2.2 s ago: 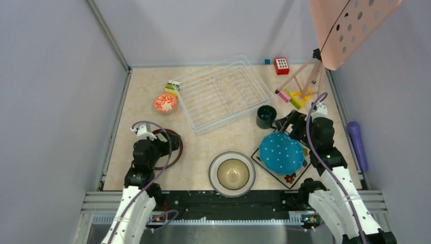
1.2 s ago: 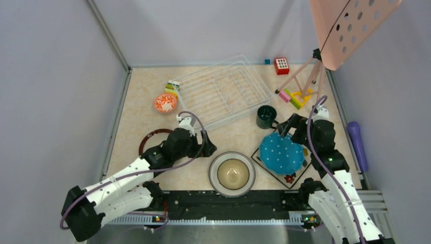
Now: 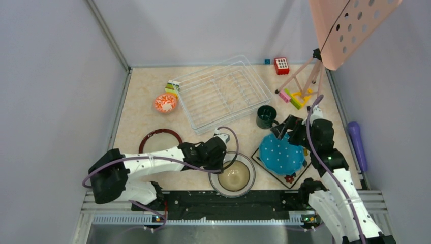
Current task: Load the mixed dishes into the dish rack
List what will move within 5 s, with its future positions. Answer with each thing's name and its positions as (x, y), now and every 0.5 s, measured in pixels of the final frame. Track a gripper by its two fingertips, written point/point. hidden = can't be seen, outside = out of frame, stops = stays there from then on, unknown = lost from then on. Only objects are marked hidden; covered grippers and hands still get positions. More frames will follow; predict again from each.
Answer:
brown ceramic bowl: (234, 175) (230, 153) (230, 140) (233, 137) (235, 134) (235, 128) (234, 115) (223, 95) (212, 91) (198, 87) (197, 92)
robot's left gripper: (222, 171)/(222, 171) (217, 155)/(217, 155) (218, 138)/(218, 138) (224, 135)/(224, 135) (224, 133)/(225, 133) (218, 123)/(222, 122) (199, 117)/(206, 116) (175, 113)/(186, 108) (171, 112)/(182, 106) (165, 115)/(177, 110) (161, 119)/(174, 114)
robot's right gripper: (272, 128)/(287, 132) (259, 132)/(268, 136) (246, 136)/(253, 139) (242, 135)/(246, 140) (243, 133)/(246, 137) (241, 132)/(248, 136) (237, 113)/(246, 116) (223, 95)/(233, 92) (211, 94)/(220, 85) (202, 96)/(205, 81) (203, 103)/(200, 91)

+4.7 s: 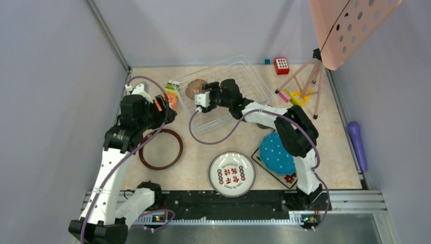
robot's left gripper: (162, 118)/(175, 113) (162, 119)/(175, 114) (162, 119)/(176, 115) (165, 120)/(178, 116) (167, 121)/(180, 117) (166, 121)/(179, 117) (155, 121)/(168, 113) (156, 123)/(169, 115) (155, 123)/(168, 114) (169, 133)/(181, 126) (188, 136)/(199, 132)
robot's right gripper: (201, 99)/(201, 85) (200, 102)/(197, 91) (196, 102)/(192, 89) (193, 102)/(188, 85) (193, 104)/(187, 86) (194, 105)/(189, 87) (194, 103)/(190, 84) (191, 99)/(187, 81) (194, 93)/(197, 73) (223, 89)/(243, 80) (261, 119)/(279, 116)

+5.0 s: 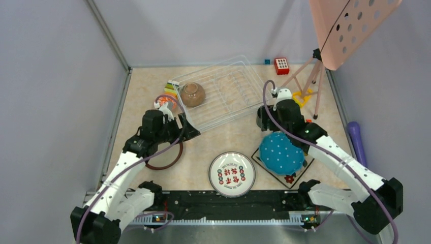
dark green mug: (267, 117) (267, 117) (267, 117) (263, 115) (255, 113) (239, 114) (233, 117) (235, 130) (235, 137) stops
robot's left gripper: (188, 136)/(199, 132) (189, 139)/(200, 138) (191, 138)/(201, 137) (191, 139)/(201, 138) (196, 138)/(205, 137) (203, 123)/(209, 125) (200, 117)/(207, 119) (196, 129)/(206, 127) (192, 137)/(203, 134) (199, 144)/(211, 140) (215, 138)/(229, 134)
robot's right gripper: (262, 120)/(278, 117) (253, 117)/(266, 111) (254, 121)/(261, 116) (253, 121)/(253, 121) (252, 111)/(252, 111) (237, 108)/(237, 108) (231, 114)/(231, 113) (232, 129)/(232, 128) (224, 142)/(230, 137) (221, 132)/(237, 121) (253, 124)/(273, 121)

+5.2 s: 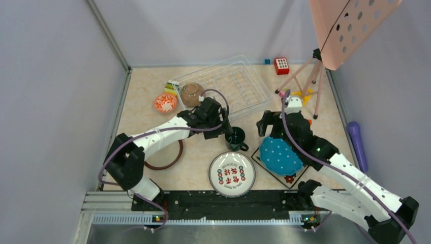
dark green mug: (236, 139) (234, 139) (230, 134) (229, 127) (233, 127) (236, 126) (233, 112) (229, 90) (221, 84) (216, 82) (217, 91)
robot's left gripper: (218, 136)/(232, 132) (223, 138)/(224, 137) (222, 133)/(222, 133) (219, 126)/(219, 126) (223, 121)/(223, 121) (226, 120)/(226, 120) (214, 111)/(222, 113) (189, 115)/(204, 112) (181, 117)/(197, 113) (177, 120)/(194, 116) (177, 121)/(194, 117)
robot's right gripper: (258, 122)/(278, 121) (262, 121)/(281, 122) (252, 126)/(270, 126) (242, 126)/(244, 132) (246, 121)/(239, 128) (243, 121)/(237, 128) (237, 107)/(238, 111) (229, 90)/(239, 81) (221, 88)/(226, 73) (218, 89)/(215, 73) (221, 95)/(216, 79)

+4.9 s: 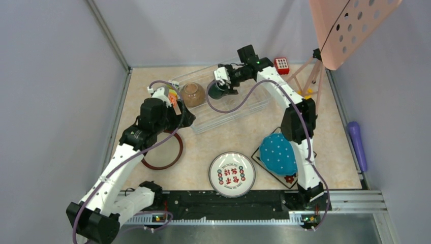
dark green mug: (218, 89) (215, 98) stops
orange and white patterned bowl: (166, 103) (166, 103) (166, 103) (166, 103) (166, 103) (166, 103) (166, 103) (166, 103) (166, 103) (167, 100) (172, 91)
robot's left gripper: (177, 121)/(194, 117) (177, 122)/(194, 118) (178, 123)/(195, 119) (178, 124)/(195, 120) (174, 126)/(191, 121) (165, 129)/(180, 120) (158, 127)/(167, 113) (157, 120)/(161, 108) (160, 114)/(162, 107) (161, 112)/(161, 112) (166, 100)/(166, 100)
robot's right gripper: (220, 94)/(216, 79) (218, 103)/(212, 88) (217, 104)/(211, 90) (215, 105)/(210, 89) (216, 103)/(212, 85) (210, 91)/(219, 72) (232, 94)/(245, 90) (254, 92)/(272, 91) (257, 98)/(276, 96) (256, 99)/(274, 97) (242, 103)/(254, 98)

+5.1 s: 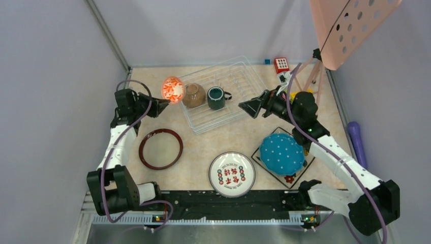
orange and white patterned bowl: (173, 90) (197, 93) (206, 94) (206, 95) (205, 95) (206, 98) (205, 99) hidden hidden hidden (200, 118)
robot's left gripper: (169, 101)/(169, 101) (191, 102)/(191, 102) (200, 103)/(200, 103) (200, 103)/(200, 103) (200, 103)/(200, 103) (195, 107)/(198, 100) (178, 111)/(183, 105) (163, 115)/(166, 109) (161, 116)/(164, 110) (163, 117)/(166, 111) (160, 125)/(166, 115)
robot's right gripper: (240, 103)/(251, 99) (221, 107)/(229, 102) (208, 103)/(221, 98) (206, 101)/(219, 98) (206, 100)/(216, 97) (206, 102)/(218, 99) (198, 105)/(208, 96) (197, 118)/(202, 106) (197, 116)/(201, 102) (195, 121)/(198, 101) (194, 124)/(202, 106)

